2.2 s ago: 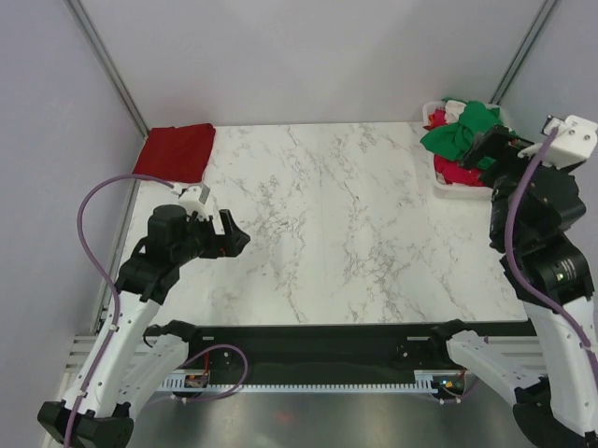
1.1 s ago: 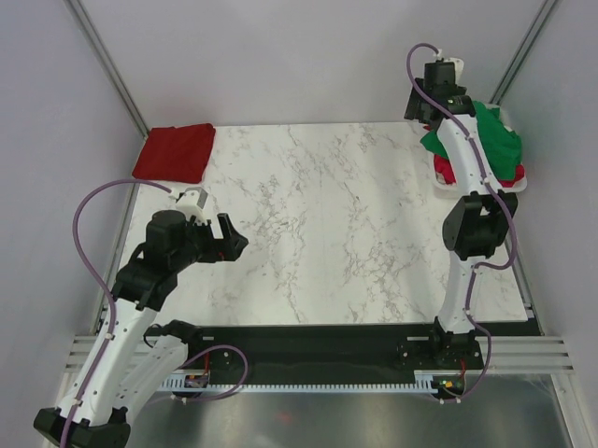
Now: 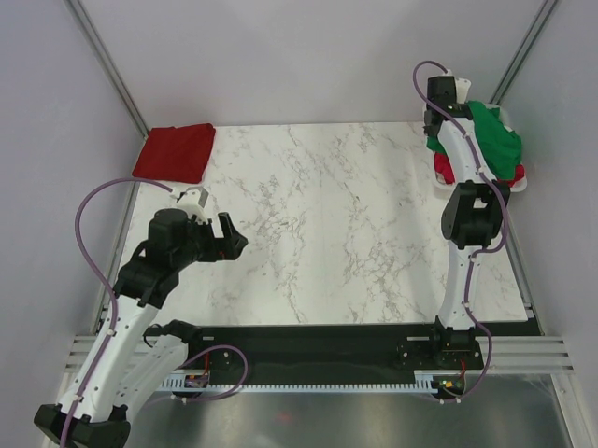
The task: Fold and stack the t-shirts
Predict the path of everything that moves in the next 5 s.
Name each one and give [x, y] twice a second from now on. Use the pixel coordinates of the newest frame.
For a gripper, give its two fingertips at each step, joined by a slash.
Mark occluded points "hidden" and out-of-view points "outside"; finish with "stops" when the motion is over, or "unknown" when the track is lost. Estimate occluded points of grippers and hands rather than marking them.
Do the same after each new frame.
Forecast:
green t-shirt: [478, 140] [389, 158] [304, 208] [304, 304] [304, 313] stops
robot's left gripper: [216, 240]/[245, 239] [214, 239]/[243, 238] [212, 239]/[242, 238] [217, 243]/[242, 242] [244, 272]/[266, 274] [245, 280]/[267, 283] [244, 280]/[267, 282] [244, 279]/[266, 282] [244, 280]/[266, 282] [243, 279]/[264, 282] [258, 296]/[278, 303]
robot's right gripper: [443, 135]/[443, 135] [458, 6]/[458, 6] [404, 171]/[435, 181] [398, 215]/[428, 225] [324, 317]/[347, 311] [315, 358]/[331, 353] [313, 364]/[335, 360] [327, 362]/[330, 362] [304, 351]/[307, 350] [316, 344]/[316, 344] [335, 324]/[356, 322]

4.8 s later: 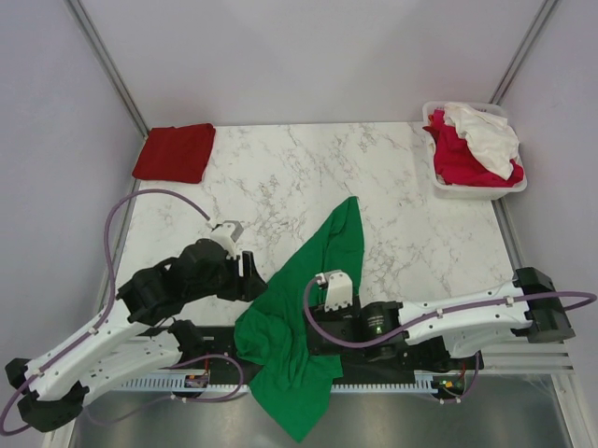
green t-shirt: [304, 317] [304, 317] [304, 317] [304, 317] [304, 317] [304, 317] [300, 317] [293, 311] [289, 311] stops
robot's left gripper: [247, 283]/[267, 286] [259, 295]/[280, 302] [253, 299]/[275, 305] [254, 299]/[275, 305] [254, 300]/[275, 305] [251, 300]/[272, 305] [233, 275]/[256, 280] [224, 256]/[250, 262] [187, 253]/[216, 257] [201, 239]/[238, 239] [178, 243]/[198, 224]
robot's right gripper: [309, 336]/[339, 328] [337, 361]/[348, 359] [330, 368]/[340, 366] [330, 381]/[340, 378] [332, 375]/[340, 374] [338, 368]/[338, 368] [309, 253]/[309, 253] [240, 210]/[240, 210] [198, 222]/[220, 214] [314, 161]/[340, 163] [318, 207]/[342, 208]

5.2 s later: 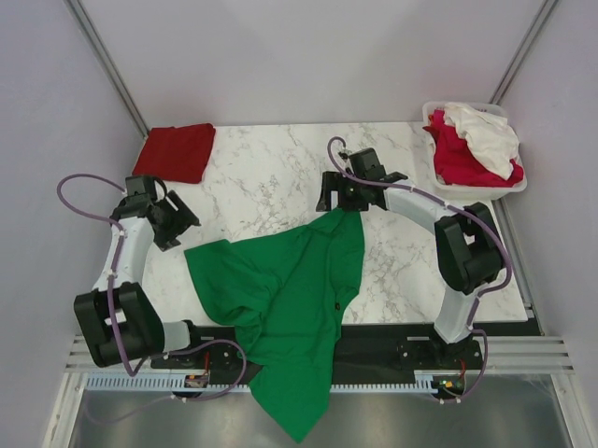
green t-shirt: [288, 312] [288, 311] [288, 309] [288, 306] [289, 305] [290, 305] [292, 292] [304, 253] [330, 227] [343, 282] [302, 231]
robot's left gripper: [179, 241]/[198, 224] [179, 256]/[196, 241] [183, 258]/[192, 251] [189, 235]/[189, 235] [196, 228]/[196, 228] [200, 227]/[200, 227] [204, 217]/[204, 217] [192, 178]/[192, 178] [135, 189]/[135, 189] [113, 186]/[113, 186] [190, 164]/[205, 157]
robot's right gripper: [319, 209]/[343, 209] [330, 211]/[354, 212] [343, 214]/[366, 217] [346, 211]/[367, 214] [347, 195]/[358, 197] [347, 202]/[347, 202] [353, 192]/[353, 192] [385, 144]/[385, 144] [537, 189]/[537, 189] [559, 111]/[559, 111] [340, 117]/[367, 117]

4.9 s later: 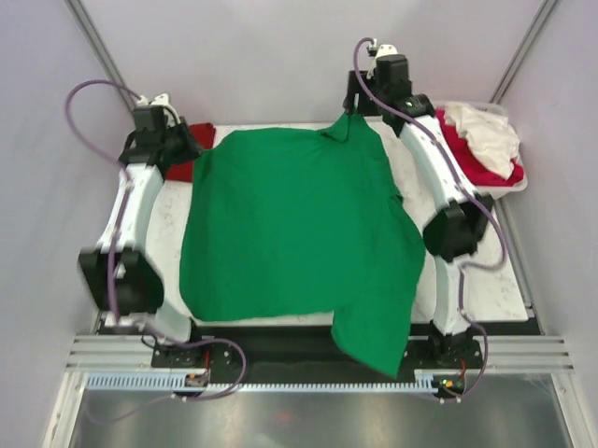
green t-shirt: [306, 233] [286, 219] [287, 216] [299, 227] [313, 241] stops
robot's left gripper: [193, 152]/[201, 149] [173, 162]/[200, 148] [204, 211]/[229, 200] [210, 215]/[235, 204] [212, 221]/[237, 211] [213, 232]/[239, 225] [221, 234]/[246, 228] [221, 234]/[247, 228] [222, 234]/[248, 229] [222, 235]/[248, 230] [232, 229]/[256, 224]
robot's right gripper: [346, 104]/[369, 104] [350, 130]/[378, 134] [316, 175]/[336, 181] [350, 213]/[371, 225] [350, 195]/[373, 204] [346, 171]/[355, 175] [346, 167]/[357, 172] [351, 169]/[356, 171] [341, 144]/[344, 147] [326, 144]/[342, 155] [361, 163]/[386, 171]

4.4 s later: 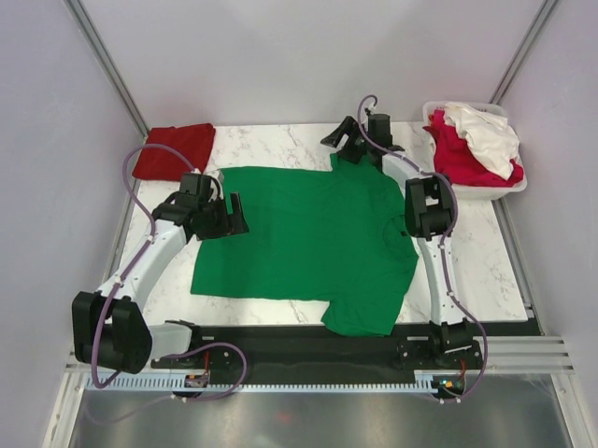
green t-shirt: [313, 241] [314, 238] [315, 235] [321, 219] [318, 211] stops
robot's left gripper: [221, 234]/[247, 230] [229, 233]/[253, 227] [244, 194]/[267, 189] [242, 175]/[263, 169] [239, 165]/[262, 159] [207, 187]/[236, 178] [205, 267]/[232, 254] [205, 294]/[232, 281] [199, 267]/[220, 249] [197, 258]/[215, 241] [202, 277]/[219, 260]
robot's right gripper: [323, 142]/[338, 153] [359, 152]/[384, 160] [359, 183]/[383, 189] [357, 157]/[382, 162] [355, 153]/[379, 159] [358, 151]/[385, 157] [366, 228]/[394, 234] [377, 233]/[406, 239] [374, 239]/[403, 244] stops

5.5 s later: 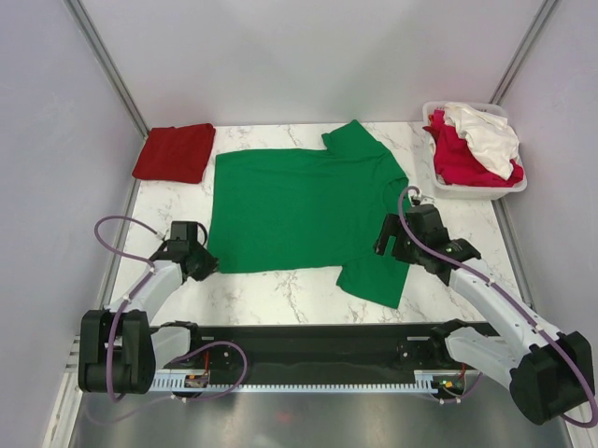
green t-shirt: [318, 211] [318, 211] [318, 211] [318, 209] [318, 204] [317, 191] stops
robot's left gripper: [215, 268]/[216, 267] [215, 268]/[215, 268] [215, 267]/[215, 267] [218, 264]/[218, 264] [216, 248]/[216, 248] [215, 218]/[215, 218] [220, 215]/[220, 215] [220, 213]/[221, 212] [202, 200]/[221, 189] [208, 238]/[229, 233] [208, 236]/[228, 231]
robot's right gripper: [375, 246]/[404, 254] [387, 281]/[409, 297] [385, 297]/[394, 304] [397, 284]/[397, 284] [392, 251]/[392, 251] [373, 184]/[373, 184] [389, 169]/[389, 169] [387, 170]/[387, 170] [381, 163]/[406, 170] [355, 201]/[367, 206] [357, 203]/[360, 204]

